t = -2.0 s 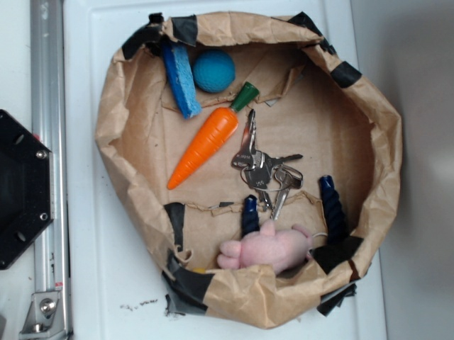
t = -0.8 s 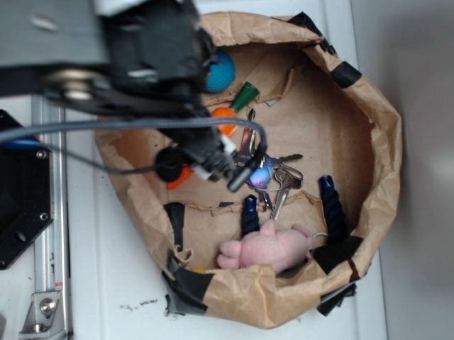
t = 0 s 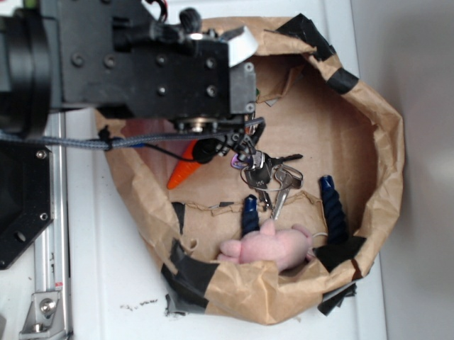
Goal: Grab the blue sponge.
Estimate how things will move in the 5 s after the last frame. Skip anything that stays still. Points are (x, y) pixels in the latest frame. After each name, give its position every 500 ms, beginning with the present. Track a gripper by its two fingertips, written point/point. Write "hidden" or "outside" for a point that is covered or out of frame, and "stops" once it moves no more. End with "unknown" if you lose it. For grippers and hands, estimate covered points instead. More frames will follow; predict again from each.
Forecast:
black robot gripper: (231, 135)/(156, 86) (236, 127)/(160, 86) (245, 122)/(160, 86) (255, 118)/(161, 86) (264, 113)/(162, 86) (260, 145)/(163, 118) (240, 127)/(148, 103) (230, 107)/(142, 87) (235, 101)/(146, 85) (234, 100)/(155, 91) (235, 94)/(157, 92)

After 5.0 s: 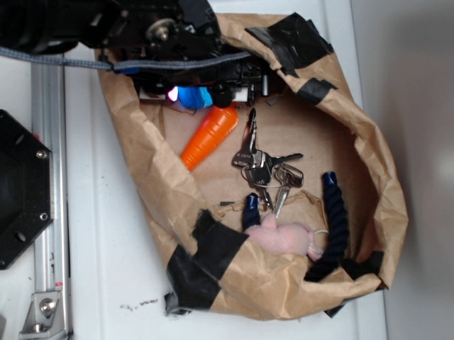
blue sponge: (187, 74) (195, 74) (200, 73) (198, 75) hidden hidden (185, 85) (187, 86) (190, 88) (190, 88) hidden
blue ball: hidden hidden hidden hidden hidden (260, 66) (256, 64) (250, 57) stops
orange toy carrot: (214, 132) (214, 129) (216, 133) (218, 137) (219, 142) (219, 147) stops
black robot gripper: (235, 94)/(157, 92) (236, 93)/(169, 92) (220, 96)/(182, 93) (217, 100)/(184, 95) (220, 114)/(191, 109) (223, 124)/(192, 117) (220, 106)/(165, 93) (208, 109)/(155, 59) (209, 122)/(167, 53) (209, 152)/(154, 56) (199, 150)/(154, 55)

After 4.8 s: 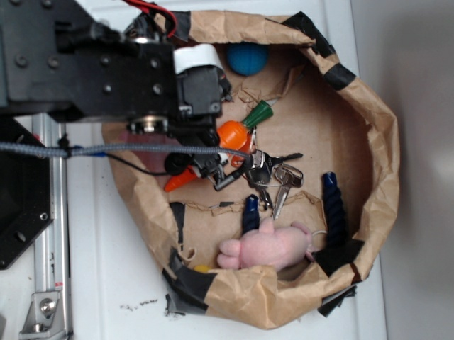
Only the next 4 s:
blue sponge: hidden (190, 88) (190, 88) (191, 88) (192, 88) (193, 78) (187, 80) (200, 84) (216, 87)
black robot gripper: (206, 156)/(152, 57) (189, 141)/(157, 52) (181, 130)/(162, 47) (188, 130)/(173, 48) (196, 131)/(185, 50) (196, 102)/(190, 58) (191, 97)/(184, 67) (204, 99)/(196, 72) (221, 101)/(211, 75)

